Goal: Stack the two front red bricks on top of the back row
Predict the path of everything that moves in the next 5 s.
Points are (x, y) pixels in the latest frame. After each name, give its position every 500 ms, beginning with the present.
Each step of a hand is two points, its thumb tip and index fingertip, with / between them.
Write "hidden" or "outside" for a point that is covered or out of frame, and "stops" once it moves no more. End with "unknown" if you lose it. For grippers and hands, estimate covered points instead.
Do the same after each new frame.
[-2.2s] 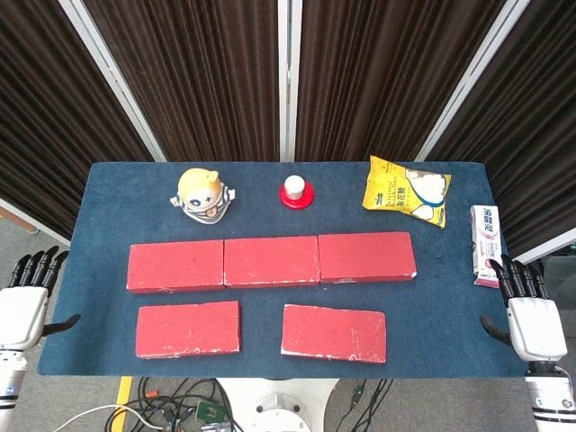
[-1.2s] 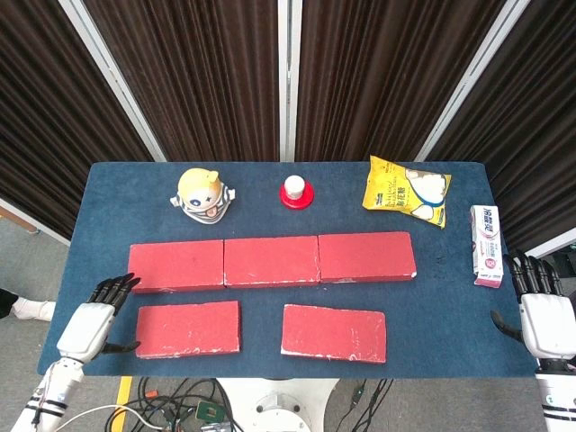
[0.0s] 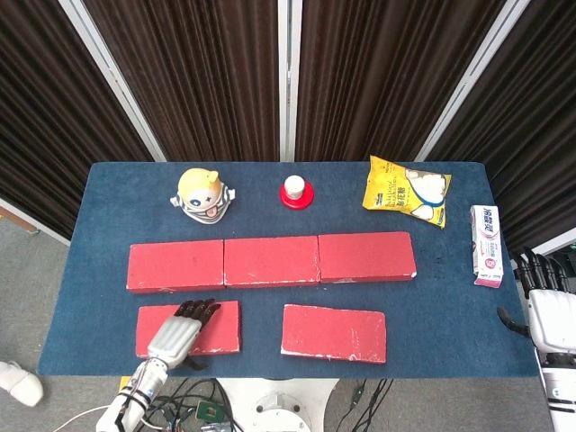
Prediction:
red brick: (188, 329) (188, 329) (187, 328) (187, 329) (187, 328) (177, 277) (196, 262) (202, 260) (206, 260) (209, 260) (210, 261)
left robot hand: (206, 366)/(220, 305) (201, 359)/(215, 300) (200, 356)/(213, 296) (200, 357)/(213, 297) (199, 357)/(212, 295) (190, 306)/(204, 244) (208, 288)/(224, 230) (215, 286)/(228, 228) (219, 284)/(231, 228) (222, 284)/(234, 229) (224, 285)/(236, 229)
right robot hand: (499, 309)/(515, 254) (500, 309)/(517, 254) (497, 309)/(513, 256) (498, 307)/(514, 254) (501, 306)/(519, 252) (505, 303)/(525, 249) stops

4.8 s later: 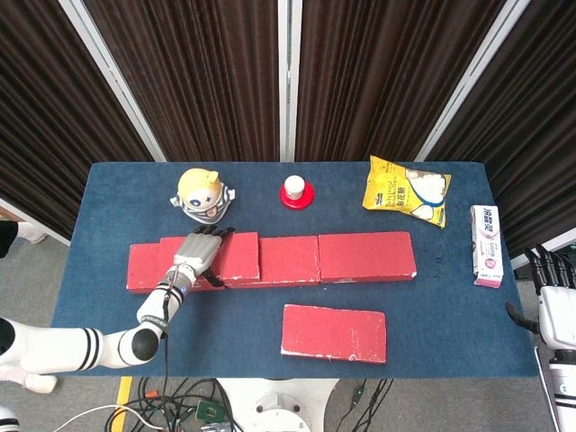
left robot hand: (223, 284)/(235, 229) (224, 285)/(237, 229) (225, 285)/(237, 229) (224, 286)/(237, 230) (226, 286)/(241, 230) (228, 286)/(244, 228) (171, 280)/(177, 215) (122, 314)/(129, 247) (108, 321)/(113, 257) (101, 323)/(108, 258) (100, 324)/(106, 260)
right robot hand: (507, 303)/(526, 250) (507, 303)/(526, 250) (507, 303)/(526, 251) (506, 304)/(525, 251) (507, 304)/(525, 251) (506, 303)/(525, 249) (453, 338)/(451, 273) (383, 366)/(358, 308) (354, 364)/(329, 307) (347, 363)/(324, 303) (343, 361)/(322, 301)

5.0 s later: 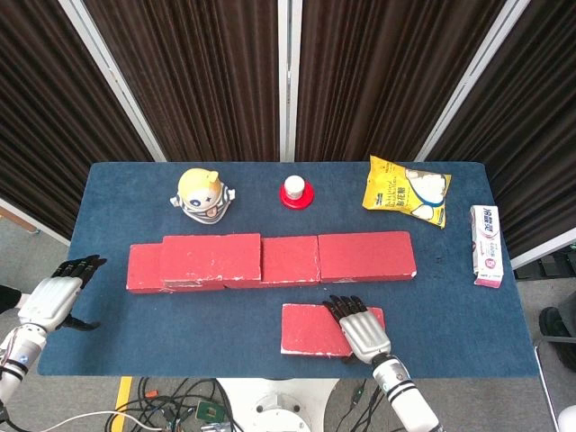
red brick: (333, 331) (334, 327) (357, 297) (371, 252) (339, 249) (323, 251) (320, 252) (318, 253) (316, 254) (312, 255) (311, 256)
right robot hand: (343, 361)/(322, 301) (343, 357)/(325, 298) (366, 327)/(349, 266) (382, 282)/(359, 220) (354, 275)/(325, 221) (338, 276)/(310, 223) (334, 276)/(308, 223) (330, 277)/(307, 225) (328, 278)/(305, 226) (325, 279)/(301, 226) (322, 280)/(300, 228)

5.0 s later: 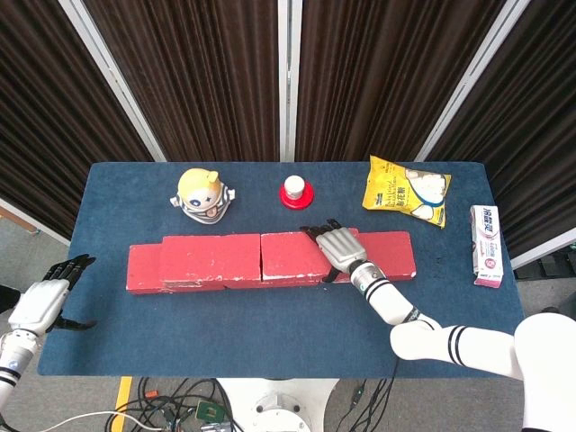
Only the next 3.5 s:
right robot hand: (322, 280)/(300, 228) (321, 280)/(298, 228) (321, 280)/(299, 228) (320, 282)/(297, 229) (334, 272)/(313, 216) (366, 257)/(351, 200) (357, 257)/(343, 205) (363, 256)/(348, 201)

